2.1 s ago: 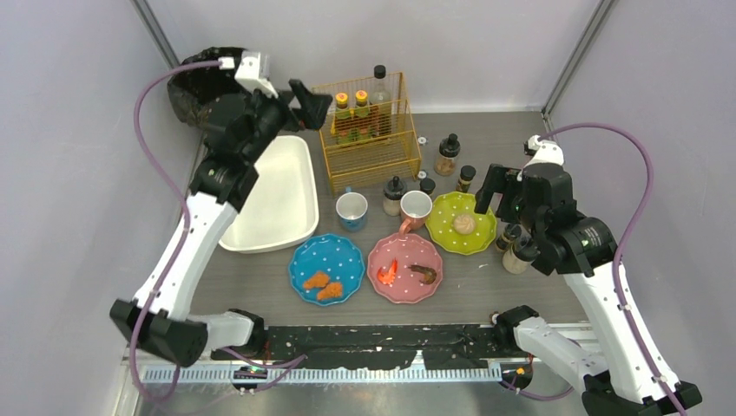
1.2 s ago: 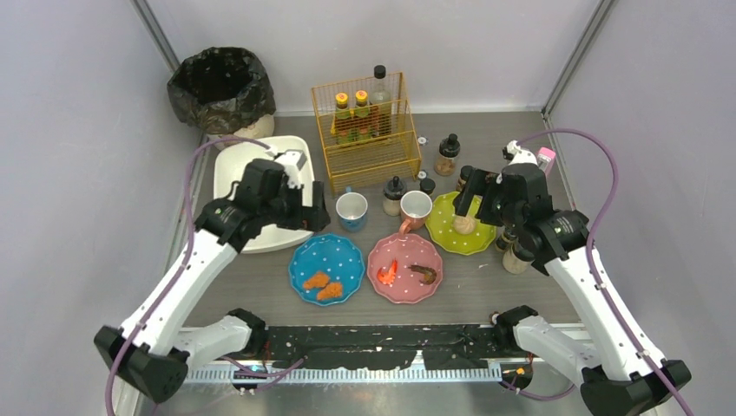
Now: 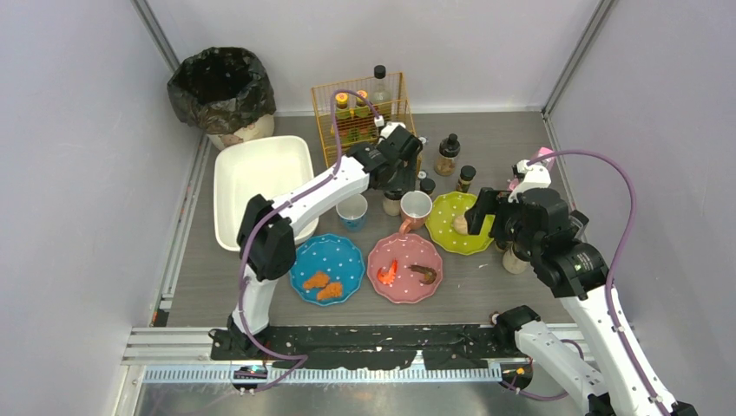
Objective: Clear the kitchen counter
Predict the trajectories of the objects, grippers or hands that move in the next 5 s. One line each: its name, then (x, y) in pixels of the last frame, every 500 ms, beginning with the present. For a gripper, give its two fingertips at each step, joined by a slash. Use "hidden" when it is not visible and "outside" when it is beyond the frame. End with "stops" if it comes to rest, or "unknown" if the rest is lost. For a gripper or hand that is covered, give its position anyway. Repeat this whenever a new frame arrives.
black-capped shaker of pale powder: (393, 197) (392, 196) (382, 187) (350, 140) (339, 128) (345, 145) (348, 150) stops
robot's left gripper: (376, 183)/(406, 185) (386, 186)/(406, 186) (377, 177)/(398, 178) (337, 117)/(360, 115) (328, 114)/(350, 113) (334, 132)/(354, 131) (337, 138)/(361, 136) (334, 126)/(367, 122) (288, 153)/(326, 153) (256, 230)/(293, 229) (247, 226)/(285, 227)
robot's right gripper: (467, 213)/(503, 215) (476, 217)/(513, 219) (478, 217)/(516, 219) (477, 216)/(515, 218) (477, 212)/(515, 214) (475, 211)/(513, 213) (475, 211)/(513, 213) (467, 195)/(505, 196) (448, 165)/(483, 166) (442, 139)/(473, 141) (437, 142)/(463, 142)

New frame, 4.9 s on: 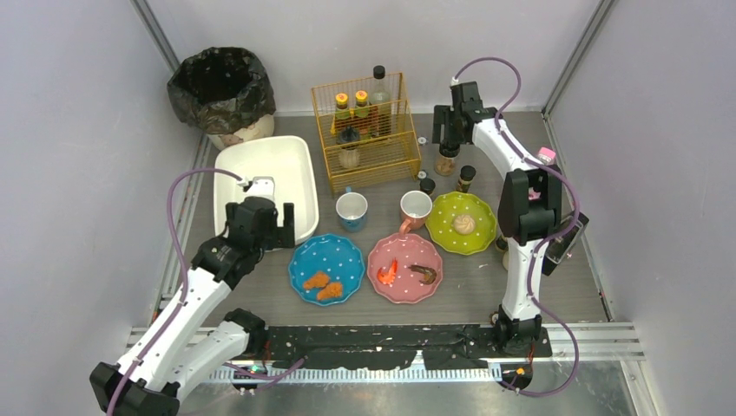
black-capped shaker of brown spice: (447, 155) (447, 155) (452, 148) (423, 114) (385, 115) (373, 133) (371, 144) stops
robot's left gripper: (249, 229)/(287, 229) (241, 217)/(280, 218) (240, 216)/(279, 217) (241, 216)/(279, 217) (241, 215)/(280, 217) (243, 216)/(281, 218) (244, 215)/(282, 217) (244, 216)/(283, 217) (245, 199)/(284, 197) (246, 191)/(285, 190) (252, 191)/(291, 191)
robot's right gripper: (437, 141)/(463, 141) (437, 148)/(461, 148) (442, 148)/(464, 147) (420, 101)/(445, 97) (370, 106)/(393, 98) (360, 129)/(380, 121) (355, 136)/(380, 128) (359, 121)/(389, 111) (431, 131)/(470, 128) (501, 218)/(539, 231) (513, 244)/(549, 263)

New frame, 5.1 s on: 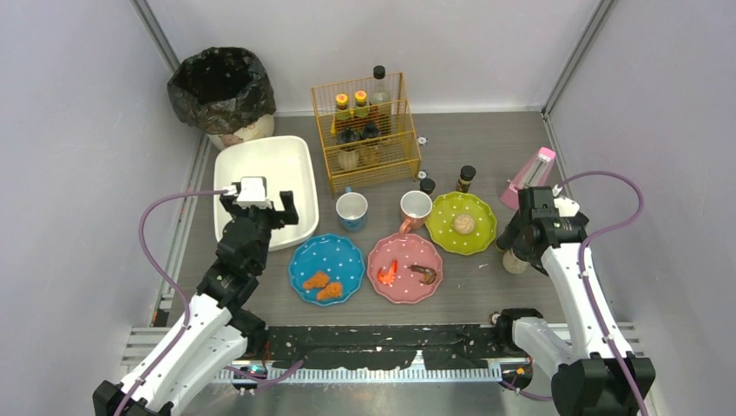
black-capped shaker of pale powder: (520, 255) (519, 255) (514, 250) (507, 243) (468, 191) (431, 149) (409, 135) (391, 124) (394, 139) stops
robot's right gripper: (512, 248)/(544, 267) (512, 239)/(541, 258) (513, 239)/(536, 253) (505, 239)/(529, 252) (469, 176)/(498, 181) (400, 109)/(427, 107) (381, 104)/(405, 100) (381, 115)/(404, 110) (382, 130)/(404, 125) (380, 118)/(412, 113) (428, 126)/(462, 125)

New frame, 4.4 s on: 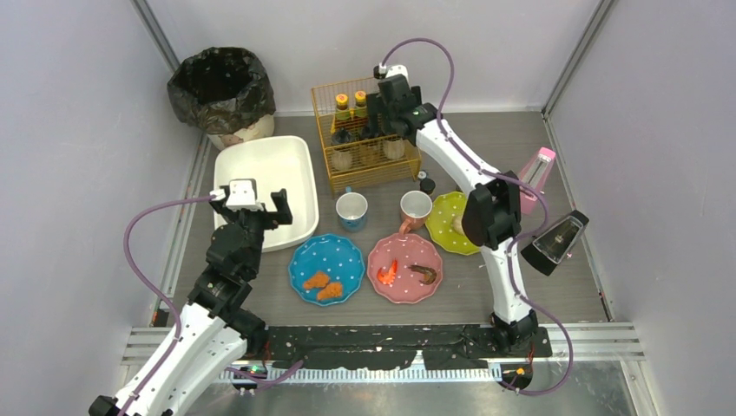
small black-lidded spice jar: hidden hidden (466, 179) (467, 176) hidden (396, 146) (397, 151) stops
robot's right gripper: (379, 123)/(410, 117) (421, 118)/(455, 116) (459, 172)/(487, 175) (464, 176)/(479, 178) (428, 139)/(445, 137) (398, 140)/(413, 136) (395, 154)/(409, 150) (389, 156)/(416, 149) (407, 145)/(440, 141) (419, 180)/(445, 179) (423, 178)/(438, 178)

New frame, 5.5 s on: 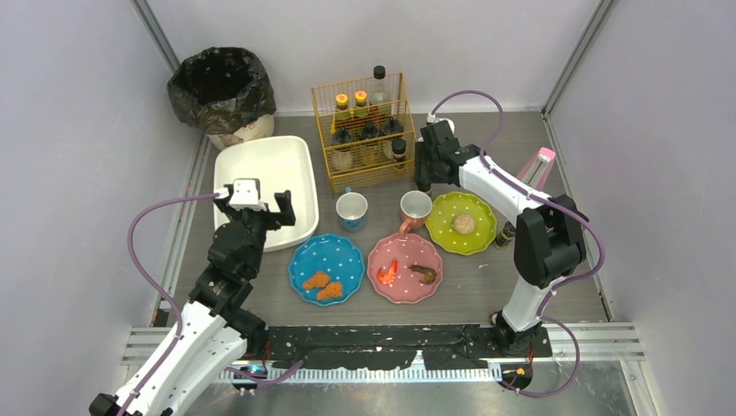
small black-lidded spice jar: (427, 190) (427, 190) (427, 190) (427, 190) (429, 188) (429, 184) (404, 162) (381, 145) (380, 158) stops
robot's right gripper: (419, 177)/(437, 178) (420, 179)/(439, 179) (419, 180)/(442, 181) (421, 181)/(444, 182) (422, 184)/(442, 184) (424, 181)/(439, 181) (402, 136)/(419, 135) (374, 141)/(390, 138) (374, 159)/(389, 156) (367, 156)/(391, 151) (378, 141)/(411, 136)

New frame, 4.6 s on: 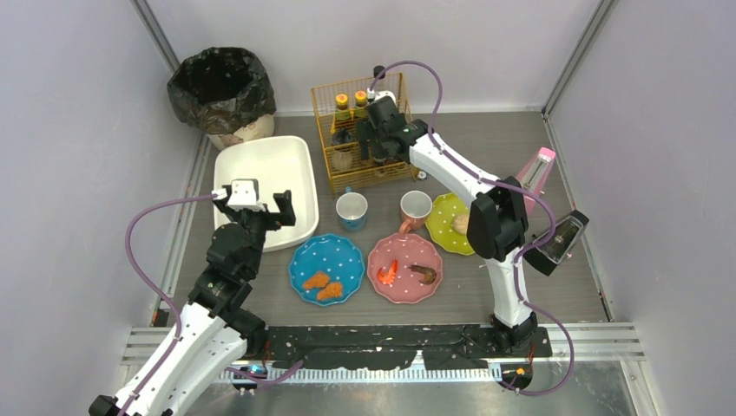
small black-lidded spice jar: hidden (507, 234) (507, 234) (507, 234) (507, 234) (481, 220) (433, 195) (386, 170) (363, 160) stops
robot's left gripper: (250, 190)/(289, 190) (250, 190)/(289, 190) (251, 190)/(290, 190) (253, 190)/(292, 191) (253, 190)/(292, 191) (253, 190)/(292, 191) (256, 190)/(294, 191) (256, 190)/(294, 191) (256, 190)/(295, 191) (258, 190)/(296, 192) (268, 189)/(305, 190)
robot's right gripper: (365, 153)/(392, 148) (396, 135)/(433, 132) (478, 184)/(516, 194) (500, 225)/(530, 240) (502, 227)/(517, 235) (501, 191)/(518, 198) (411, 145)/(428, 144) (355, 146)/(371, 143) (355, 162)/(372, 158) (345, 153)/(376, 146) (402, 151)/(439, 144)

